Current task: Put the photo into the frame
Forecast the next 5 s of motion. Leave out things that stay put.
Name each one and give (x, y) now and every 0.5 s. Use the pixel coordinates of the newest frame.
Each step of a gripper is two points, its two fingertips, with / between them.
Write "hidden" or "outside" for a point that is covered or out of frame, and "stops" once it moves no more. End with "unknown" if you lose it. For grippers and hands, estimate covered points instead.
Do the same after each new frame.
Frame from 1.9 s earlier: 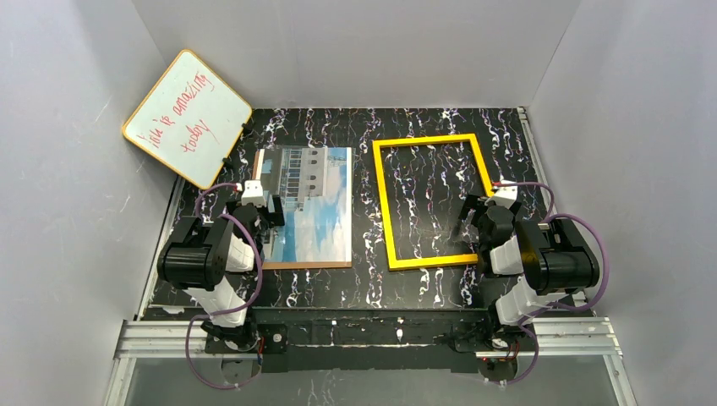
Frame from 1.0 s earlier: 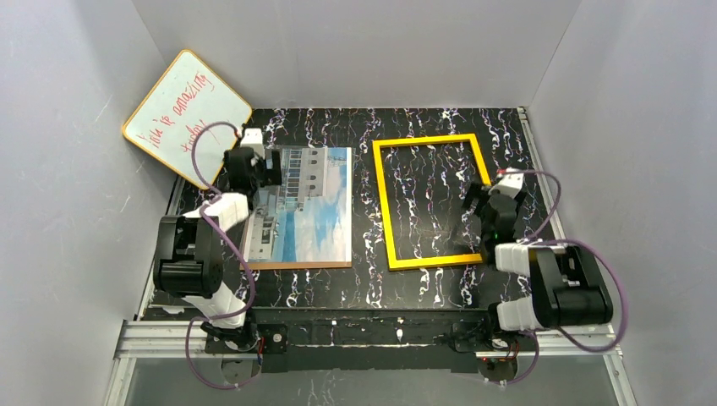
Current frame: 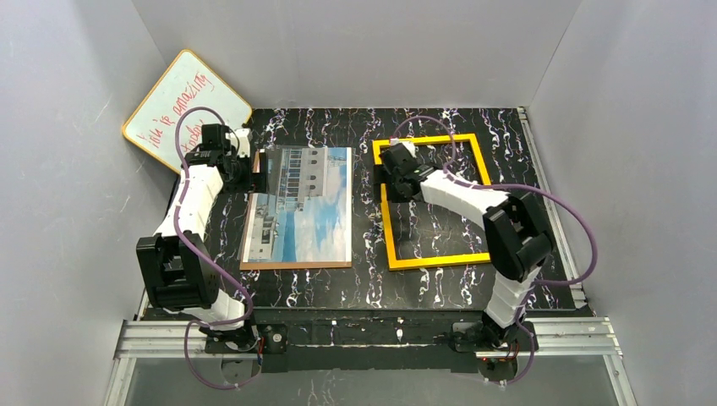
yellow wooden picture frame: (437, 200) (437, 200) (431, 200) (394, 185) (360, 177) (351, 182) (360, 178) (374, 175) (394, 172) (409, 176) (412, 194)
robot's left gripper: (240, 192)/(269, 190) (243, 200)/(272, 199) (257, 205)/(285, 208) (256, 199)/(285, 201) (267, 182)/(295, 183) (282, 161)/(311, 162) (303, 142)/(333, 146) (329, 131)/(358, 139) (330, 131)/(360, 140) (318, 165)/(346, 176) (308, 187)/(334, 201)
robot's right gripper: (379, 198)/(409, 198) (374, 213)/(399, 211) (376, 211)/(383, 210) (343, 187)/(350, 188) (321, 166)/(327, 169) (324, 159)/(328, 164) (345, 147)/(352, 161) (356, 147)/(376, 160) (388, 154)/(404, 157) (431, 164)/(442, 165) (457, 200)/(468, 201)

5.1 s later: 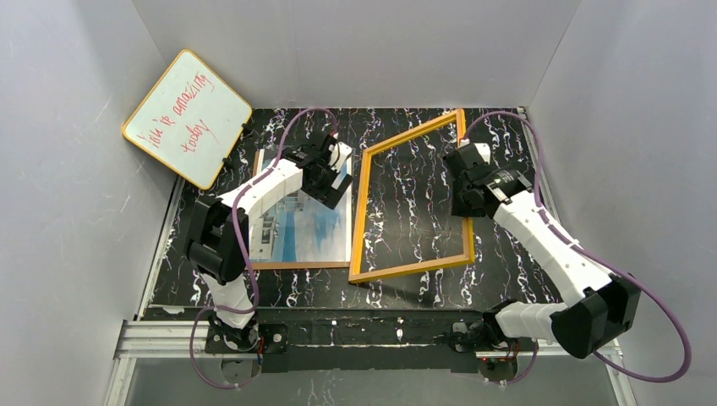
yellow wooden picture frame: (412, 199) (411, 205) (406, 204) (405, 204) (405, 206) (406, 207) (409, 207) (422, 207) stops
robot's left gripper: (308, 189)/(333, 204) (305, 195)/(329, 212) (303, 194)/(326, 212) (298, 197)/(321, 216) (297, 196)/(320, 215) (244, 183)/(273, 196) (198, 204)/(228, 217) (204, 200)/(233, 212) (230, 208)/(256, 223) (227, 168)/(257, 179) (224, 168)/(250, 177)
robot's right gripper: (458, 210)/(468, 210) (465, 222)/(474, 222) (462, 231)/(470, 231) (454, 230)/(468, 230) (437, 218)/(460, 219) (346, 192)/(372, 194) (346, 207)/(359, 207) (367, 209)/(383, 210) (337, 190)/(362, 192) (335, 196)/(358, 201) (339, 195)/(362, 201)

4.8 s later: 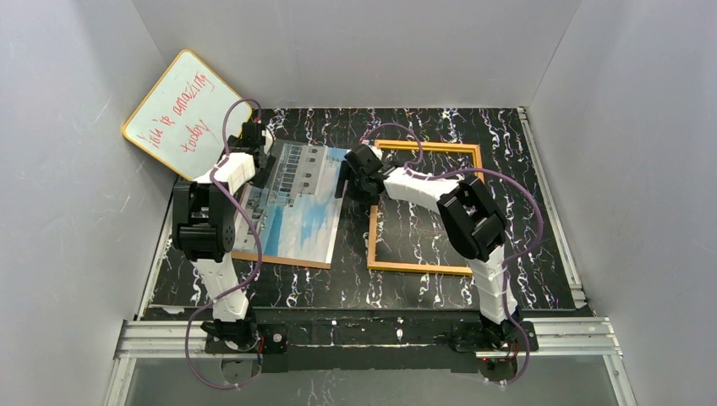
robot's left gripper: (223, 171)/(251, 181) (229, 173)/(250, 181) (239, 177)/(257, 184) (241, 178)/(256, 185) (241, 178)/(255, 186) (240, 179)/(254, 188) (240, 180)/(253, 188) (243, 183)/(254, 191) stops
robot's right gripper: (338, 195)/(361, 201) (342, 195)/(365, 202) (346, 187)/(369, 196) (333, 168)/(352, 178) (331, 167)/(347, 176) (329, 171)/(346, 177) (325, 174)/(343, 178) (324, 188)/(344, 188) (308, 169)/(329, 172) (315, 165)/(329, 173) (316, 165)/(329, 173)

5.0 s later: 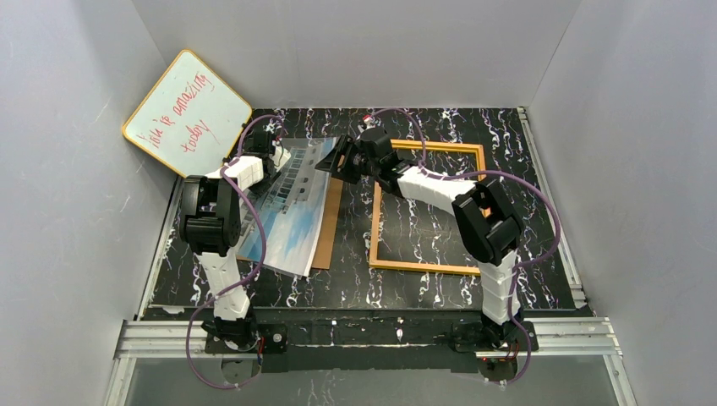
photo of building and sky: (282, 206) (276, 203) (287, 207) (288, 207) (299, 215) (300, 215) (300, 215) (300, 215) (300, 215) (300, 215) (296, 206)
clear plastic sheet: (283, 200) (276, 195) (283, 197) (288, 204) (304, 183) (420, 186) (428, 186) (432, 178) (433, 173) stops
robot's left gripper: (245, 187)/(254, 194) (245, 188)/(254, 194) (245, 188)/(254, 194) (245, 189)/(254, 195) (244, 178)/(268, 192) (275, 188)/(297, 206) (282, 185)/(303, 204) (281, 171)/(304, 189) (310, 223)/(326, 249) (322, 222)/(340, 246) (318, 198)/(338, 220)
robot's right gripper: (316, 165)/(329, 173) (296, 160)/(313, 163) (293, 176)/(314, 173) (323, 188)/(327, 189) (341, 161)/(341, 161) (450, 168)/(450, 168) (462, 169)/(462, 169) (469, 155)/(469, 155) (473, 151)/(473, 151) (479, 151)/(479, 151) (485, 153)/(485, 153)

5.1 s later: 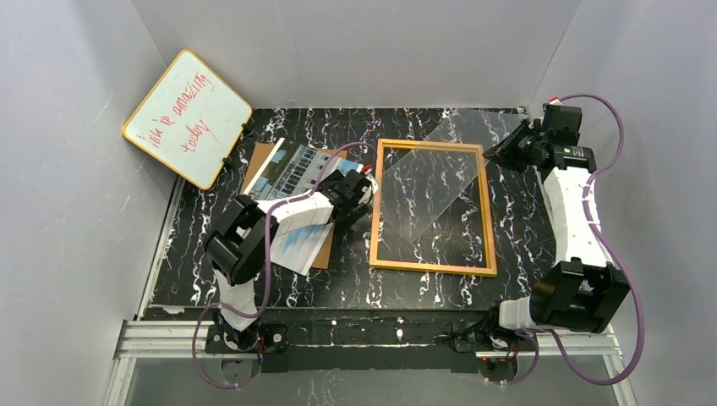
yellow wooden picture frame: (431, 206) (431, 206) (431, 206) (431, 206) (424, 212) (416, 219) stops
clear plastic sheet: (438, 172) (441, 169) (449, 164) (451, 163) (447, 168) (444, 175) (437, 172) (410, 157) (389, 224) (389, 234) (387, 234)
robot's left gripper: (317, 195)/(337, 216) (326, 199)/(349, 217) (350, 233)/(373, 249) (361, 227)/(382, 240) (348, 230)/(362, 242) (330, 231)/(349, 252) (319, 178)/(342, 202) (262, 148)/(295, 154) (270, 177)/(299, 189) (290, 194)/(313, 214) (287, 197)/(310, 217)
robot's right gripper: (486, 153)/(486, 153) (488, 150)/(488, 150) (500, 142)/(500, 142) (501, 143)/(501, 143) (496, 149)/(496, 149) (489, 158)/(489, 158) (476, 144)/(476, 144) (446, 126)/(446, 126) (430, 198)/(430, 198) (427, 205)/(442, 223) (433, 212)/(454, 231)

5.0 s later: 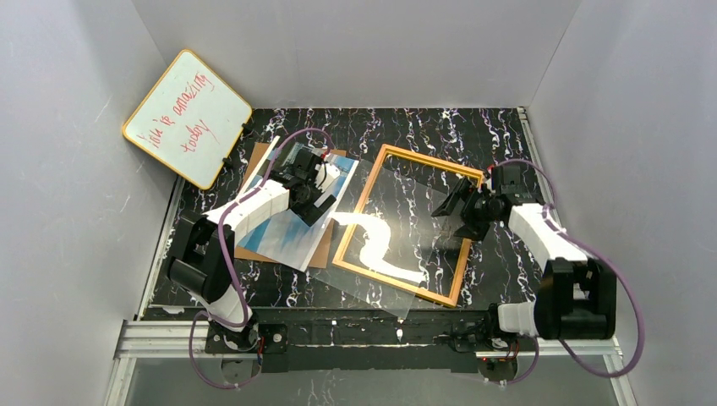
clear plastic sheet: (387, 234) (387, 234) (387, 234) (386, 234) (380, 226) (391, 218) (404, 216) (408, 219) (412, 218) stops
robot's right gripper: (433, 214)/(454, 233) (421, 252)/(439, 271) (410, 255)/(422, 272) (411, 252)/(418, 266) (402, 243)/(407, 251) (409, 223)/(409, 223) (427, 237)/(427, 237) (439, 236)/(439, 236) (445, 235)/(445, 235) (447, 236)/(447, 236) (448, 230)/(448, 230)

